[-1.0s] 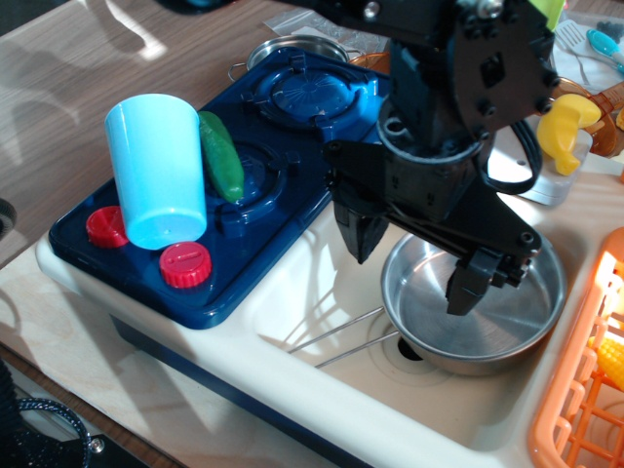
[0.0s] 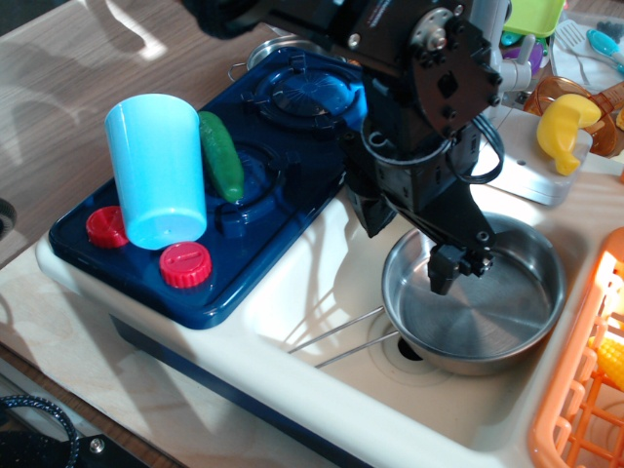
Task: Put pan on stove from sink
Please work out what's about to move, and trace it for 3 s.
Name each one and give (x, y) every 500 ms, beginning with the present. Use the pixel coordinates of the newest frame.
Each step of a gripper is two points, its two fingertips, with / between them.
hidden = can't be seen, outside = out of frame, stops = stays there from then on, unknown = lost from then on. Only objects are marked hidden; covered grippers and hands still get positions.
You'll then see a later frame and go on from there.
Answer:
steel pan with wire handle: (470, 294) (470, 294) (471, 294) (462, 260) (421, 179) (372, 97) (351, 41)
light blue plastic cup: (158, 170) (157, 169) (155, 167) (157, 169) (158, 170) (122, 168) (40, 171)
green toy cucumber: (220, 156) (220, 156) (218, 153) (218, 155) (219, 154) (219, 136) (224, 131)
black robot gripper: (372, 237)/(439, 293) (392, 236)/(443, 279) (412, 244)/(428, 257) (391, 213)/(405, 223) (339, 148)/(351, 157) (297, 57)/(308, 65) (281, 0)/(293, 5)

